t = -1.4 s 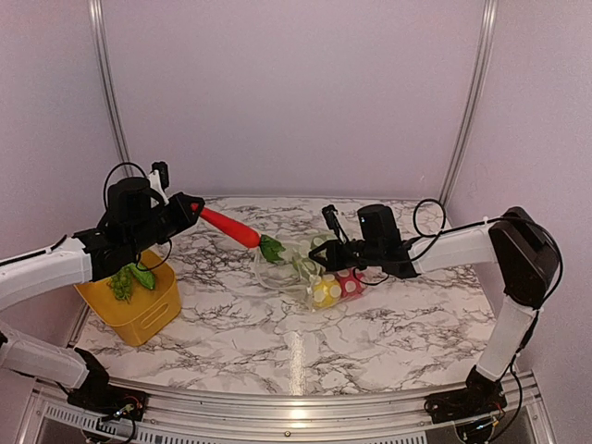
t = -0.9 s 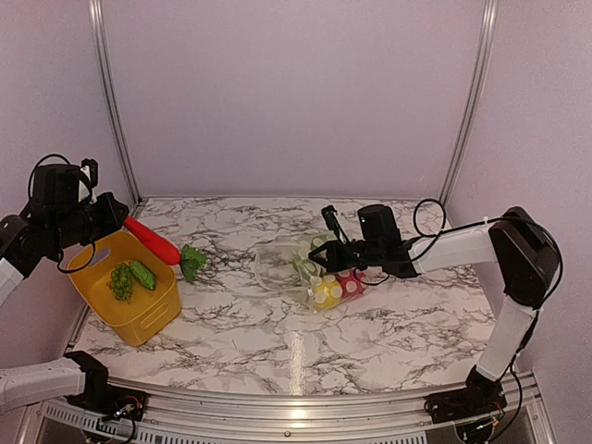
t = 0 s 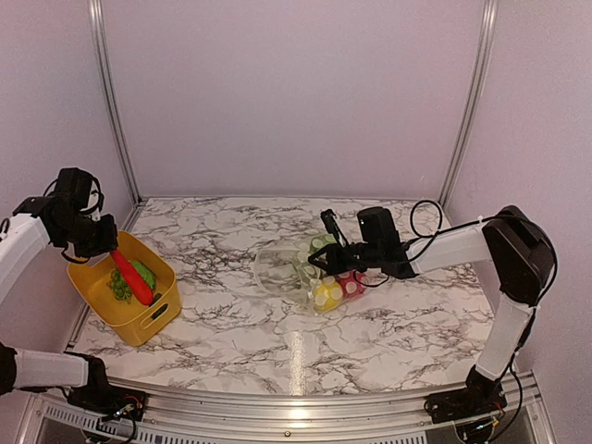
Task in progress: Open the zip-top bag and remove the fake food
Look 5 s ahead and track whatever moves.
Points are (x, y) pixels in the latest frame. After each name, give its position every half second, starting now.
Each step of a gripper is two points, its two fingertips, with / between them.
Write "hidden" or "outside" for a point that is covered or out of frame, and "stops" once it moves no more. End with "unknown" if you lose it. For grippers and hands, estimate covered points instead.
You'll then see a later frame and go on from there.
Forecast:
clear polka-dot zip-top bag: (309, 275) (309, 274) (310, 273) (310, 272) (319, 267) (324, 265) (325, 268) (327, 272) (325, 271) (321, 271) (318, 270)
green toy pear: (305, 265) (306, 265) (306, 264) (306, 264) (308, 262) (309, 262) (311, 264) (313, 264) (300, 259) (249, 254) (174, 254)
yellow toy lemon: (327, 295) (327, 294) (327, 293) (327, 291) (325, 284) (322, 281) (317, 282) (317, 284) (324, 284) stops
red toy apple: (344, 281) (344, 280) (343, 279) (342, 278) (342, 272) (340, 269) (339, 271) (340, 274) stops
robot's left gripper: (113, 245)/(116, 244) (111, 247)/(125, 242) (120, 236)/(138, 228) (211, 240)/(227, 237) (273, 248)/(284, 246) (285, 259)/(297, 254) (296, 262)/(314, 258) (302, 266)/(317, 262) (285, 261)/(300, 259) (250, 242)/(265, 239) (136, 231)/(154, 219)
robot's right gripper: (310, 260)/(310, 260) (310, 261)/(310, 261) (308, 257)/(308, 257) (307, 251)/(307, 251) (301, 238)/(301, 238) (286, 233)/(286, 233) (292, 240)/(292, 240) (300, 245)/(300, 245) (310, 243)/(310, 243) stops

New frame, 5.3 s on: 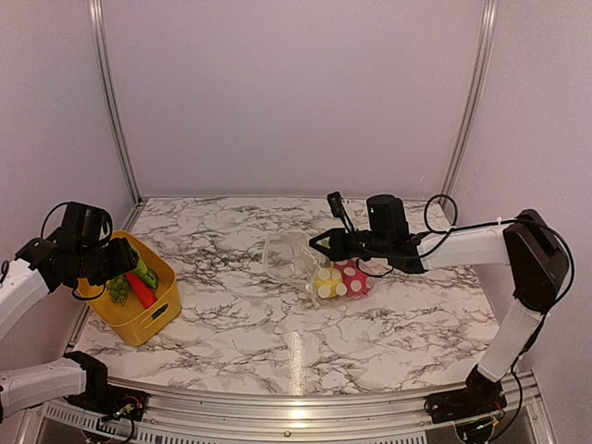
clear polka-dot zip-top bag: (317, 269) (317, 269) (317, 269) (318, 268) (325, 265) (336, 267) (342, 269) (348, 272) (344, 274) (334, 272) (326, 271)
green toy pear: (135, 261) (146, 277) (156, 293) (156, 293) (156, 293) (156, 293) (156, 293) hidden (156, 293) stops
yellow toy lemon: (327, 283) (327, 283) (327, 283) (327, 283) (331, 282) (336, 284) (342, 285) (345, 285) (335, 278) (295, 257) (238, 234)
red toy apple: (345, 274) (345, 274) (345, 274) (346, 273) (348, 270) (352, 271) (357, 271) (362, 274) (358, 280) (352, 281) (350, 280)
pinkish-red toy fruit: (358, 282) (358, 282) (358, 282) (359, 282) (361, 281) (363, 281) (368, 278) (372, 278) (368, 283) (363, 286) (361, 286)
round green toy fruit: (328, 251) (328, 251) (328, 251) (328, 250) (330, 248) (333, 248) (336, 249) (341, 250) (342, 253) (337, 257) (331, 259)
robot's left gripper: (116, 267)/(136, 257) (134, 289)/(159, 279) (144, 256)/(167, 243) (233, 243)/(248, 239) (293, 252)/(304, 249) (312, 273)/(325, 269) (325, 281)/(342, 277) (332, 284)/(351, 281) (324, 287)/(338, 286) (297, 260)/(313, 259) (222, 236)/(240, 230)
robot's right gripper: (311, 243)/(311, 243) (312, 242)/(312, 242) (311, 243)/(311, 243) (311, 241)/(311, 241) (311, 237)/(311, 237) (311, 239)/(311, 239) (312, 237)/(312, 237) (325, 244)/(325, 244) (335, 247)/(335, 247) (333, 248)/(333, 248) (328, 244)/(328, 244)

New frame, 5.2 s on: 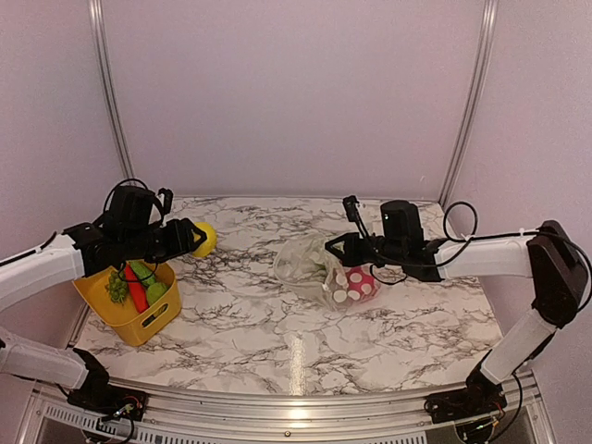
clear polka-dot zip-top bag: (326, 272) (324, 275) (323, 275) (322, 271) (317, 265) (310, 267) (299, 275) (297, 278) stops
yellow toy lemon: (201, 239) (149, 279) (126, 306) (128, 319) stops
red toy apple: (350, 281) (348, 282) (347, 282) (347, 279) (345, 276) (324, 273) (311, 277) (308, 278) (309, 278) (308, 278) (304, 279)
pinkish-red toy fruit: (361, 287) (358, 288) (356, 288) (357, 287) (356, 286) (339, 288) (326, 292) stops
round green toy fruit: (331, 259) (329, 257) (328, 256) (328, 256) (325, 258) (311, 259) (297, 258) (295, 258) (298, 258) stops
robot's left gripper: (184, 244)/(205, 236) (118, 288)/(143, 281) (105, 302)/(139, 295) (118, 278)/(154, 267) (204, 258)/(229, 250) (255, 254)/(268, 248) (276, 271)/(288, 265) (279, 274)/(291, 267) (281, 285)/(293, 277) (285, 283)/(298, 274) (290, 281)/(305, 270)
robot's right gripper: (327, 246)/(327, 246) (319, 251)/(319, 251) (315, 248)/(315, 248) (312, 241)/(312, 241) (298, 235)/(298, 235) (276, 230)/(276, 230) (270, 237)/(276, 236) (332, 233)/(343, 234) (324, 255)/(334, 258) (314, 257)/(319, 259) (309, 261)/(309, 261)

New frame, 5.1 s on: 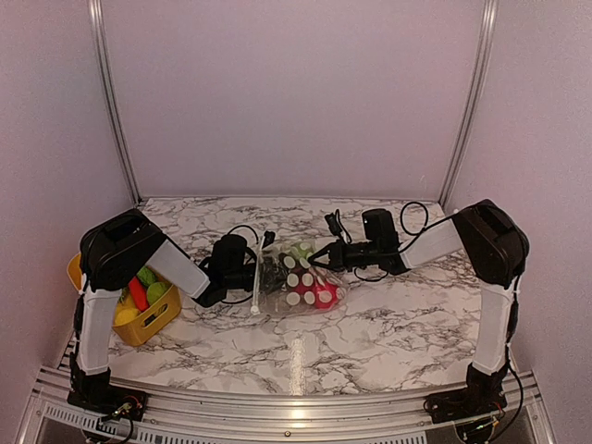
red toy apple: (303, 279) (297, 280) (272, 268) (224, 243) (155, 241) (106, 268) (94, 284) stops
round green toy fruit: (302, 256) (305, 260) (310, 264) (309, 265) (309, 266) (309, 266) (309, 266) (309, 266) (309, 267) (312, 269) (317, 270)
robot's left gripper: (291, 280)/(307, 269) (287, 283)/(300, 275) (263, 270)/(278, 261) (228, 249)/(244, 240) (135, 241)/(153, 224) (91, 270)/(108, 248) (94, 272)/(117, 245) (161, 251)/(180, 238) (239, 265)/(254, 260) (276, 273)/(287, 268) (301, 284)/(314, 280)
robot's right gripper: (309, 261)/(309, 261) (323, 263)/(323, 263) (338, 262)/(338, 262) (340, 259)/(340, 259) (341, 258)/(341, 258) (339, 259)/(344, 261) (347, 260)/(356, 264) (348, 279)/(357, 282) (345, 292)/(350, 294) (343, 299)/(343, 299) (337, 299)/(337, 299)

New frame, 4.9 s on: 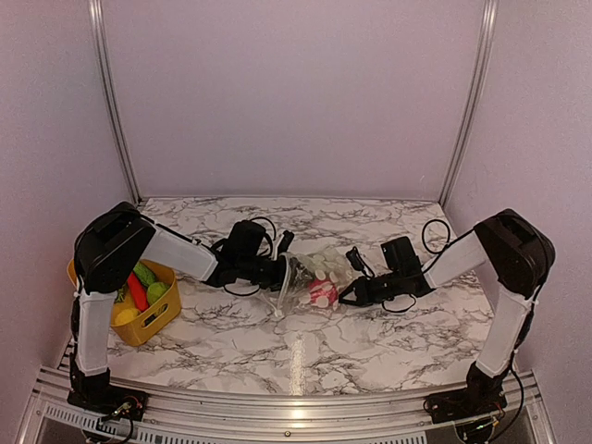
pinkish-red toy fruit: (322, 293) (318, 294) (294, 290) (272, 284) (257, 276) (203, 254) (124, 259) (125, 291) (114, 307) stops
robot's left gripper: (300, 283)/(313, 279) (310, 290)/(329, 287) (289, 290)/(306, 286) (270, 279)/(288, 275) (260, 289)/(278, 286) (200, 232)/(218, 223) (104, 266)/(122, 246) (95, 280)/(116, 254) (119, 250)/(140, 229) (207, 261)/(222, 254) (261, 274)/(274, 271)
robot's right gripper: (338, 299)/(338, 299) (333, 298)/(333, 298) (335, 299)/(335, 299) (338, 289)/(338, 289) (353, 296)/(353, 296) (354, 297)/(354, 297) (355, 297)/(355, 297) (354, 292)/(364, 294) (352, 256)/(362, 259) (340, 239)/(350, 242) (328, 253)/(335, 255)

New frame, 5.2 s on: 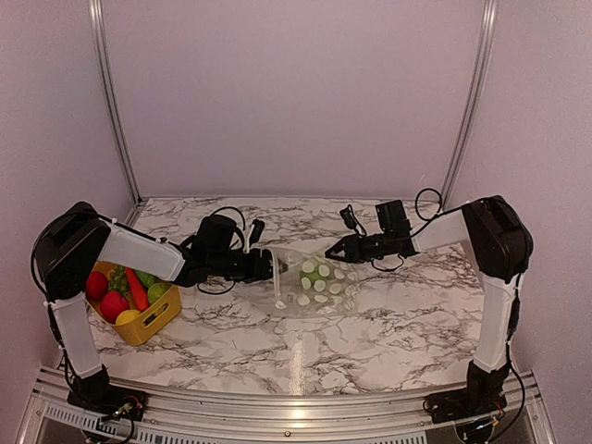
clear polka-dot zip-top bag: (304, 282) (308, 291) (306, 290) (312, 293) (322, 289) (320, 290) (317, 288) (312, 282) (304, 283) (304, 279) (304, 277)
round green toy fruit: (314, 275) (315, 282) (307, 292) (288, 291) (253, 273) (165, 247) (125, 282) stops
robot's left gripper: (274, 272)/(287, 269) (290, 293)/(305, 291) (295, 287)/(316, 283) (283, 288)/(301, 285) (251, 271)/(271, 270) (147, 243)/(168, 229) (111, 288)/(134, 264) (106, 255)/(131, 233) (182, 242)/(203, 231) (244, 257)/(259, 252) (259, 253)/(259, 253)
robot's right gripper: (326, 255)/(332, 256) (324, 273)/(325, 274) (316, 287)/(316, 287) (335, 286)/(335, 286) (351, 277)/(351, 277) (350, 268)/(350, 268) (347, 262)/(347, 262) (339, 252)/(339, 252) (329, 246)/(329, 246) (333, 244)/(333, 244) (337, 241)/(337, 241)

